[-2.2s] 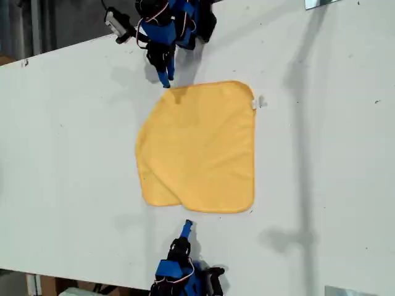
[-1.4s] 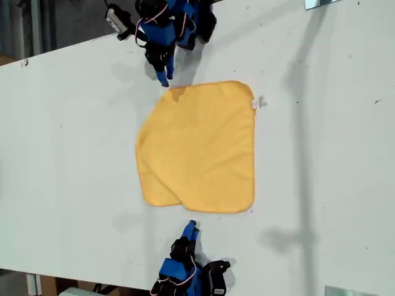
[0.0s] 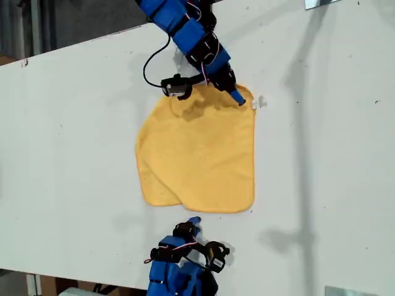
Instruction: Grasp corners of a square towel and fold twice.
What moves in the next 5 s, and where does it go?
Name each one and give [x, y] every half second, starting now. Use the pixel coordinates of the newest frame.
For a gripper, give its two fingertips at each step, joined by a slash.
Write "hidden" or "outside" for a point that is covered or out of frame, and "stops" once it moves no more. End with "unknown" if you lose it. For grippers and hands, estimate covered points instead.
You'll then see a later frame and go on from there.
yellow towel: [198, 149] [198, 150] [199, 150] [199, 150] [200, 150] [201, 150] [191, 150] [175, 151] [159, 151] [148, 151] [155, 150]
robot's left gripper: [197, 223]/[197, 217] [197, 223]/[197, 217] [205, 221]/[206, 214] [227, 209]/[230, 201] [243, 208]/[246, 199] [249, 201]/[249, 201] [237, 197]/[237, 197] [184, 194]/[184, 194] [138, 205]/[138, 205] [124, 210]/[124, 210] [142, 205]/[142, 205]
robot's right gripper: [232, 82]/[237, 99] [237, 95]/[241, 104] [244, 99]/[244, 99] [244, 98]/[244, 98] [243, 97]/[244, 98] [240, 93]/[240, 93] [215, 97]/[215, 98] [166, 108]/[166, 108] [129, 104]/[129, 105] [114, 104]/[114, 104] [134, 100]/[134, 100]

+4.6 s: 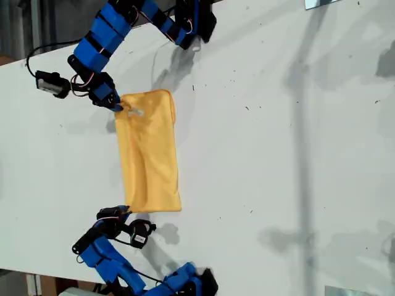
yellow towel: [148, 151] [156, 150] [159, 150] [161, 151] [161, 151] [161, 151] [161, 151] [161, 151] [161, 151] [161, 149] [159, 145]
robot's left gripper: [127, 209]/[127, 209] [147, 205]/[147, 205] [158, 202]/[158, 201] [152, 216]/[153, 214] [162, 201]/[162, 199] [164, 198]/[165, 195] [163, 197]/[164, 194] [163, 199]/[166, 189] [161, 200]/[167, 184] [150, 218]/[152, 199] [161, 217]/[162, 202]
robot's right gripper: [118, 103]/[118, 103] [138, 100]/[138, 100] [148, 96]/[149, 107] [145, 93]/[147, 116] [144, 94]/[146, 117] [144, 94]/[146, 118] [144, 95]/[145, 118] [144, 95]/[145, 118] [144, 95]/[145, 118] [145, 95]/[146, 118] [149, 90]/[150, 112]

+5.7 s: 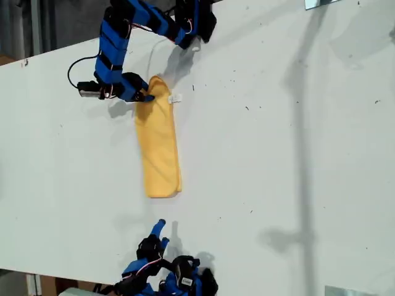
yellow towel: [158, 139] [158, 131] [158, 145] [159, 155] [159, 158] [159, 160] stops
robot's left gripper: [164, 235]/[163, 223] [172, 231]/[170, 222] [171, 229]/[169, 221] [173, 231]/[171, 223] [173, 231]/[171, 223] [173, 231]/[171, 223] [173, 231]/[171, 223] [171, 233]/[169, 225] stops
robot's right gripper: [156, 83]/[156, 84] [150, 83]/[150, 83] [139, 116]/[139, 117] [142, 154]/[142, 154] [144, 164]/[145, 168] [134, 146]/[137, 163] [159, 85]/[158, 89] [171, 80]/[170, 84] [170, 119]/[171, 122] [163, 149]/[164, 155] [157, 157]/[158, 168]

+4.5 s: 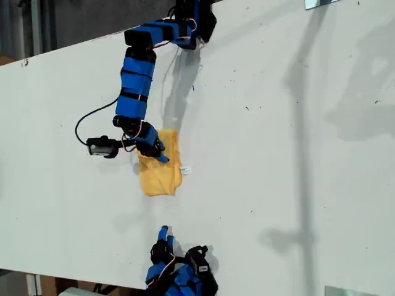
yellow towel: [159, 162] [159, 162] [159, 162] [160, 155] [160, 149] [160, 143] [159, 140] [158, 136] stops
robot's right gripper: [162, 149]/[163, 157] [157, 159]/[158, 169] [162, 162]/[162, 173] [167, 144]/[168, 156] [165, 138]/[166, 149] [165, 127]/[165, 137] [161, 113]/[160, 124] [158, 117]/[158, 128] [162, 120]/[162, 130] [164, 118]/[164, 119] [158, 133]/[158, 133]

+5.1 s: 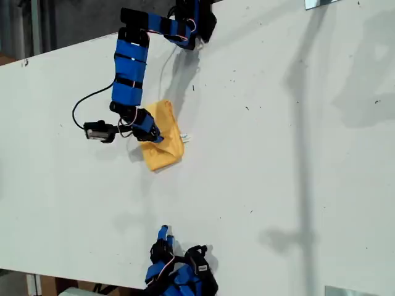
robot's right gripper: [157, 135]/[157, 135] [149, 159]/[149, 159] [150, 164]/[154, 181] [143, 134]/[145, 156] [142, 131]/[145, 152] [149, 127]/[150, 135] [153, 128]/[154, 139] [158, 132]/[160, 142] [158, 137]/[160, 146] [149, 150]/[153, 160] [131, 155]/[136, 167]

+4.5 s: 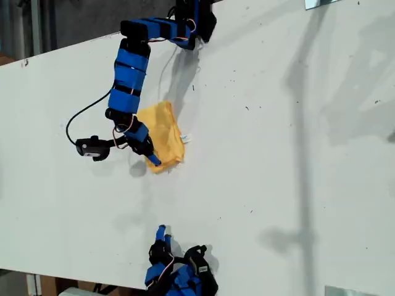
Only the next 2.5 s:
robot's left gripper: [167, 234]/[164, 227] [167, 234]/[164, 228] [166, 234]/[163, 228] [167, 233]/[165, 227] [178, 229]/[177, 228] [176, 229]/[176, 228]
robot's right gripper: [149, 151]/[153, 161] [130, 153]/[134, 165] [147, 98]/[145, 114] [160, 80]/[154, 92] [174, 74]/[165, 83] [178, 74]/[169, 84]

